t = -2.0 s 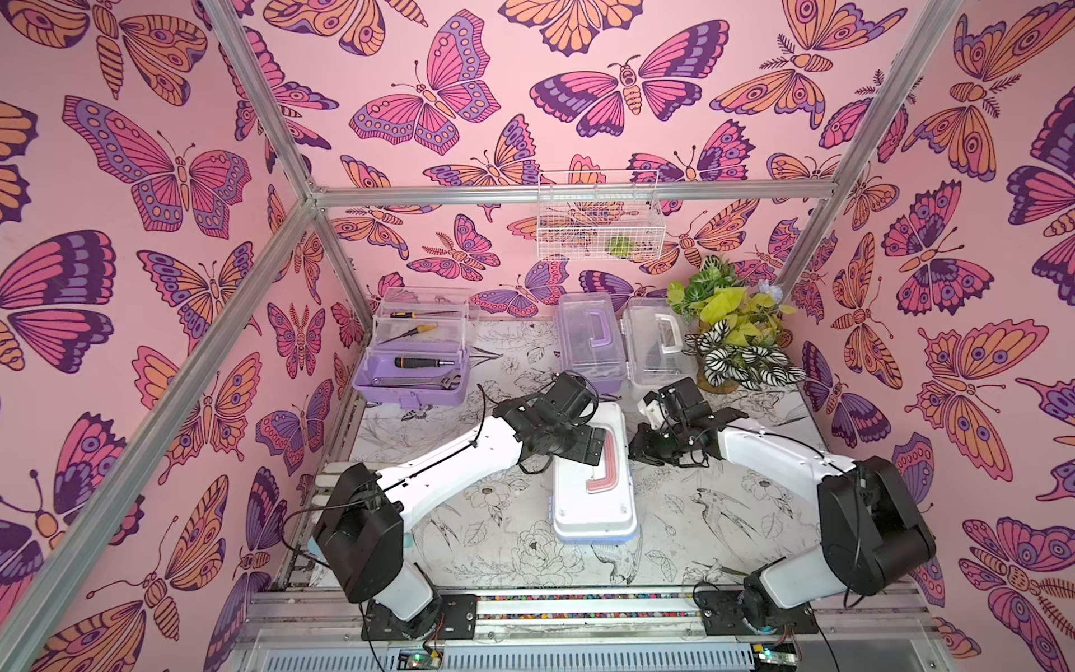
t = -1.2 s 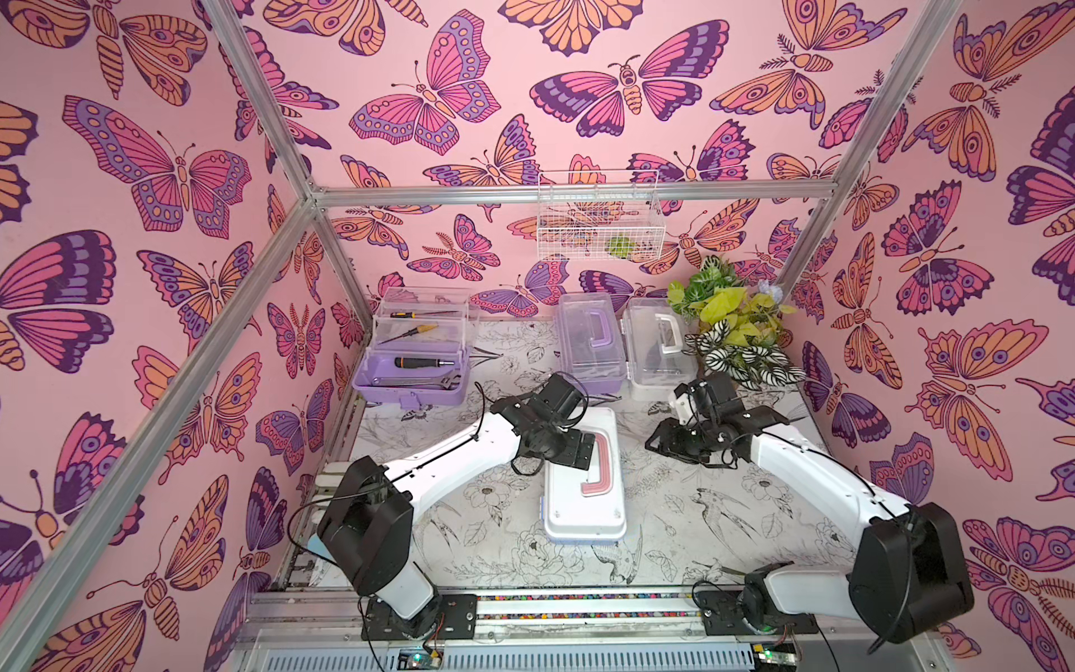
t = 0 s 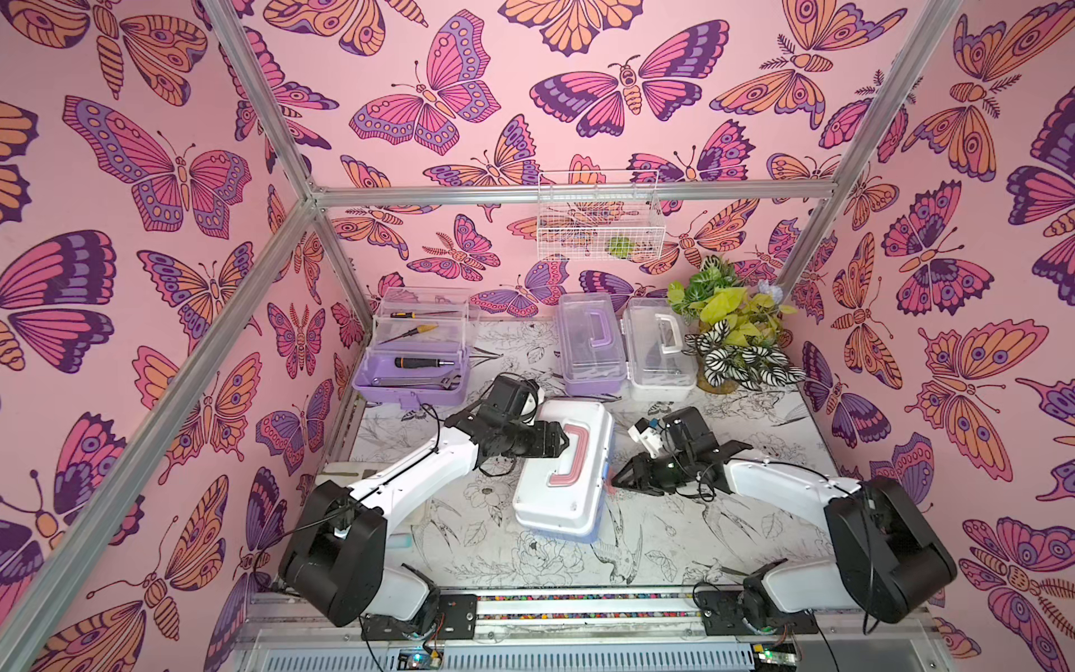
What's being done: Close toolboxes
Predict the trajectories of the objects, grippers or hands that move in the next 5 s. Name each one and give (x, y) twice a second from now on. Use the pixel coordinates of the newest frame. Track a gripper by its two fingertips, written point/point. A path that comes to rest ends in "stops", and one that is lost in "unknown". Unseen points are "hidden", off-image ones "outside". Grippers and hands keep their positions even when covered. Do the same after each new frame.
right gripper: (611, 479)/(613, 486) (611, 480)/(613, 486) (613, 475)/(615, 482) (608, 484)/(610, 489) (603, 480)/(605, 487) (610, 469)/(611, 474) (610, 460)/(611, 465) (605, 465)/(606, 470) (598, 463)/(599, 468) (595, 467)/(597, 472) (592, 474)/(596, 479)

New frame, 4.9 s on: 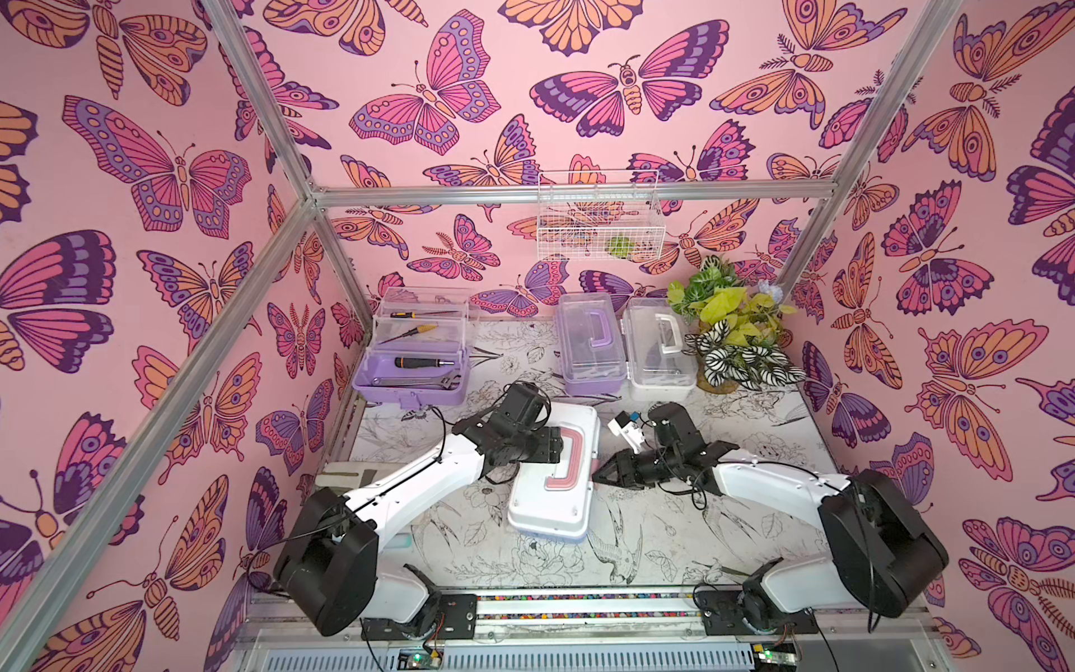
white toolbox with pink handle: (554, 472) (539, 468) (523, 463) (509, 415) (521, 359) stops
left gripper: (561, 432)/(559, 460) (545, 426)/(544, 455) (528, 420)/(528, 450) (516, 372)/(516, 400) (528, 320)/(528, 346) (522, 317)/(522, 342) (479, 325)/(479, 348) (476, 351)/(476, 373) (477, 362)/(476, 383) (479, 367)/(477, 388) (484, 367)/(480, 389)
right gripper: (591, 475)/(595, 480) (596, 470)/(600, 475) (602, 465)/(605, 470) (619, 468)/(621, 473) (636, 477)/(637, 482) (641, 479)/(642, 484) (644, 484)/(646, 489) stops

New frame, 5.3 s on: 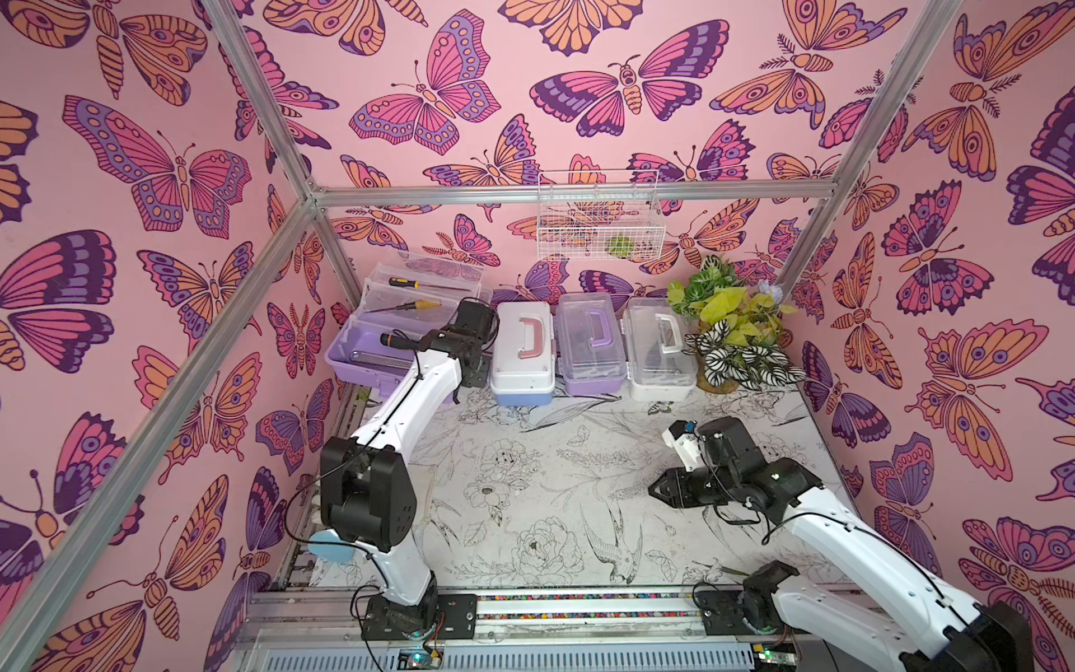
purple toolbox with screwdrivers: (403, 326) (440, 350) (510, 403) (517, 457) (526, 458) (534, 461) (539, 465) (537, 465) (542, 463) (553, 458) (575, 452)
left gripper: (489, 363)/(484, 386) (521, 410)/(511, 440) (572, 496)/(554, 523) (602, 541)/(585, 563) (624, 538)/(605, 561) (628, 517)/(612, 546) (572, 469)/(566, 506) (504, 449)/(507, 482) (510, 462)/(513, 494) (530, 479)/(530, 513) (572, 503)/(568, 534)
right gripper: (648, 489)/(650, 494) (658, 465)/(660, 470) (671, 450)/(673, 455) (676, 458)/(678, 463) (669, 462)/(672, 467) (659, 462)/(662, 467) (629, 449)/(633, 454) (593, 432)/(597, 438) (589, 429)/(591, 435) (590, 425)/(590, 433) (608, 429)/(609, 439)

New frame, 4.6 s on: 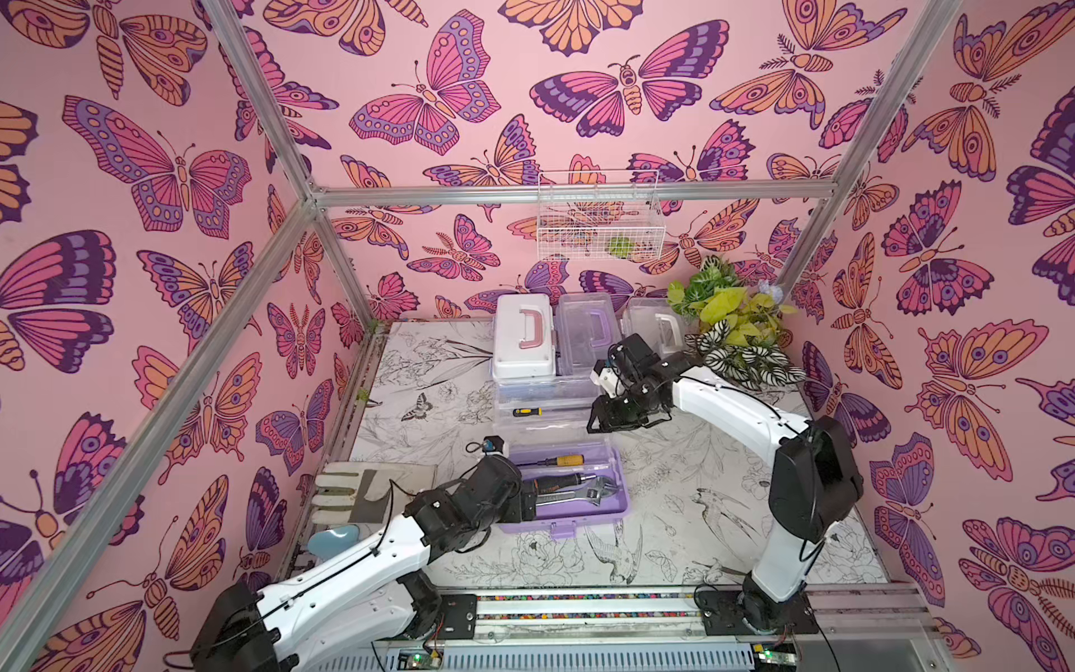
purple toolbox with screwdrivers: (556, 457) (580, 451) (599, 448) (595, 453) (595, 457) (597, 480) (600, 491) (599, 489) (592, 487) (584, 486) (581, 487)
left gripper: (534, 484)/(534, 519) (582, 508)/(576, 538) (626, 530)/(615, 555) (613, 522)/(600, 548) (551, 477)/(544, 511) (510, 447)/(508, 480) (508, 464)/(509, 493) (512, 478)/(514, 507) (510, 468)/(510, 498) (511, 458)/(509, 489) (526, 452)/(521, 486)
right gripper: (590, 423)/(590, 432) (613, 431)/(614, 441) (641, 451)/(643, 463) (654, 478)/(656, 490) (653, 474)/(655, 487) (655, 468)/(658, 482) (654, 458)/(658, 473) (651, 453)/(656, 468) (649, 447)/(653, 457) (646, 447)/(649, 453) (642, 450)/(644, 457)

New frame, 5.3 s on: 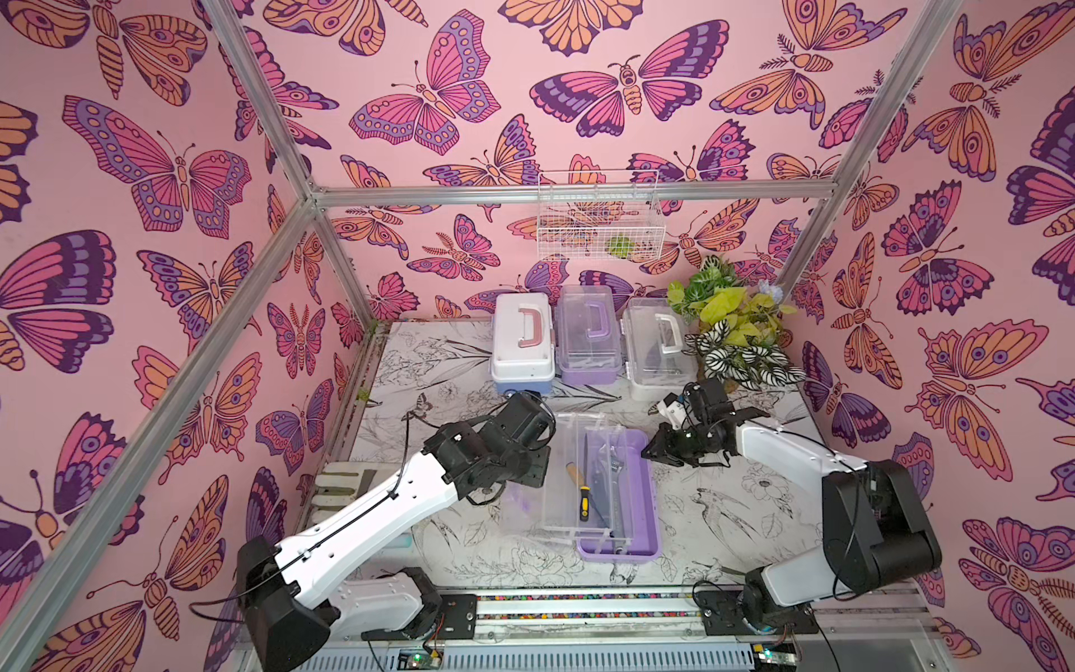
purple toolbox with screwdrivers: (584, 487) (601, 490) (610, 492) (614, 490) (616, 489) (618, 489) (611, 491) (576, 482) (545, 462) stops
left gripper: (549, 450)/(543, 486) (606, 446)/(594, 482) (659, 453)/(642, 489) (625, 450)/(607, 487) (608, 451)/(602, 486) (626, 455)/(619, 488) (627, 455)/(619, 487) (586, 443)/(581, 474) (542, 428)/(540, 457) stops
right gripper: (640, 450)/(643, 457) (640, 450)/(643, 457) (640, 450)/(643, 457) (641, 451)/(645, 459) (649, 449)/(652, 457) (662, 452)/(663, 457) (662, 468)/(663, 473) (646, 476)/(648, 481) (617, 484)/(620, 489) (593, 474)/(595, 479) (587, 468)/(589, 473)

